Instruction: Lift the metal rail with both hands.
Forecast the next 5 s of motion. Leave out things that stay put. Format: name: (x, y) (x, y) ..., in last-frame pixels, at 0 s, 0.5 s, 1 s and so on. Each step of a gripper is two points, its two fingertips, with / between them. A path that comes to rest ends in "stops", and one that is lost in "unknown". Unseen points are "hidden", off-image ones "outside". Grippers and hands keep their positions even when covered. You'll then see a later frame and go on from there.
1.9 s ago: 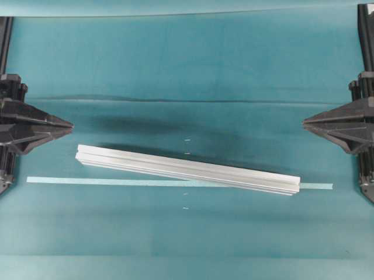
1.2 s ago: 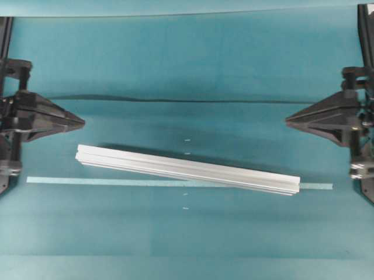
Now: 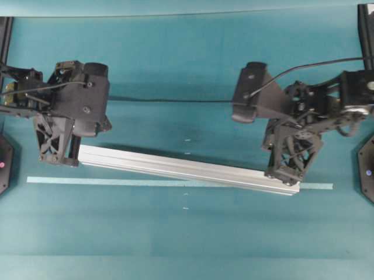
robot's left gripper: (114, 131)/(114, 131) (116, 116)/(109, 159) (119, 121)/(112, 162) (120, 129)/(114, 168) (123, 138)/(116, 176) (126, 139)/(120, 176) (121, 139)/(115, 175) (121, 140)/(116, 175) (122, 146)/(118, 170) (122, 153)/(119, 166) (121, 153)/(119, 166)
robot's right gripper: (261, 152)/(261, 150) (259, 175)/(265, 135) (259, 186)/(262, 145) (253, 191)/(256, 151) (252, 194)/(255, 155) (253, 195)/(256, 157) (254, 197)/(258, 160) (252, 198)/(255, 162) (251, 194)/(254, 167) (253, 191)/(255, 177) (253, 191)/(255, 177)

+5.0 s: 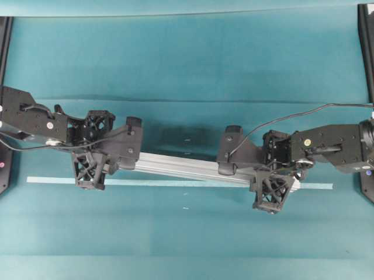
silver metal rail: (188, 168) (187, 159) (187, 141) (186, 124) (186, 108) (186, 103) (186, 106) (186, 128) (186, 145) (186, 153) (186, 160)
robot's left gripper: (121, 153)/(119, 166) (116, 143)/(114, 157) (104, 126)/(102, 141) (92, 119)/(89, 138) (78, 106)/(75, 127) (76, 104)/(73, 126) (77, 103)/(74, 126) (97, 127)/(94, 146) (105, 141)/(102, 158) (111, 154)/(109, 168) (116, 160)/(114, 174)
robot's right gripper: (253, 191)/(255, 177) (257, 180)/(259, 165) (270, 165)/(272, 147) (287, 148)/(287, 127) (302, 128)/(302, 105) (304, 124)/(303, 100) (303, 124)/(303, 100) (282, 148)/(283, 128) (269, 160)/(270, 142) (260, 174)/(261, 157) (253, 182)/(254, 166)

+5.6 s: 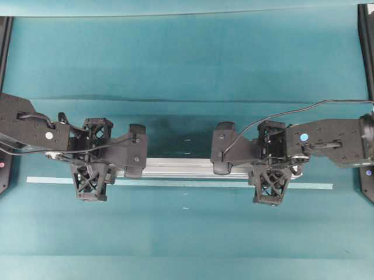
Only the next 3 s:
robot's left gripper: (119, 163)/(117, 176) (119, 164)/(117, 177) (120, 165)/(119, 178) (120, 164)/(119, 177) (122, 164)/(120, 177) (124, 156)/(120, 185) (124, 153)/(120, 187)
robot's right gripper: (253, 181)/(253, 166) (251, 182)/(252, 167) (251, 182)/(251, 167) (250, 184)/(251, 169) (250, 184)/(251, 169) (249, 186)/(250, 165) (244, 194)/(246, 157)

